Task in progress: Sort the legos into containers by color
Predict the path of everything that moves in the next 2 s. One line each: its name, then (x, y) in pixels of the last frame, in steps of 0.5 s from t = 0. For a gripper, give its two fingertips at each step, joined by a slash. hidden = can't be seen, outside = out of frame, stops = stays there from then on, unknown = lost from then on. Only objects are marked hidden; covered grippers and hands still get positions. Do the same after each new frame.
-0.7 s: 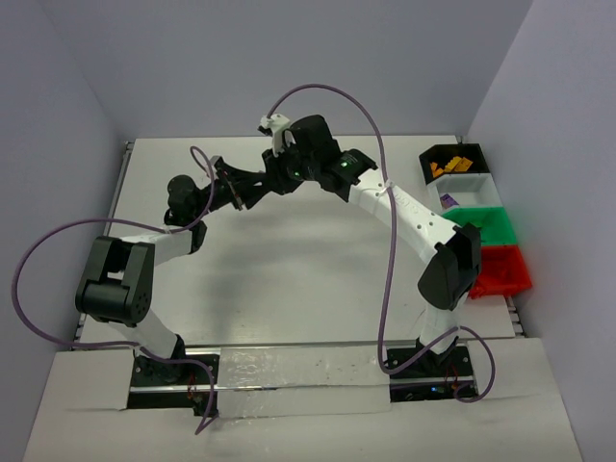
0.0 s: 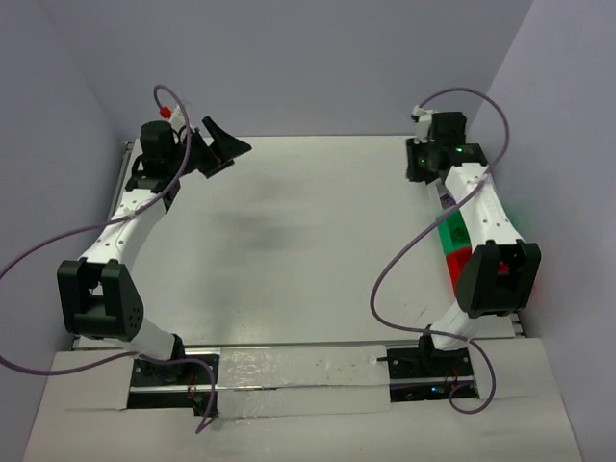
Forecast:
robot's left gripper: (234, 160)/(249, 146) (221, 176)/(245, 167) (221, 180)/(245, 171) (210, 170)/(237, 167) (197, 194)/(226, 196)
robot's right gripper: (406, 175)/(414, 174) (463, 178)/(471, 177) (462, 190)/(473, 188) (425, 165)/(457, 161) (352, 199)/(381, 190)

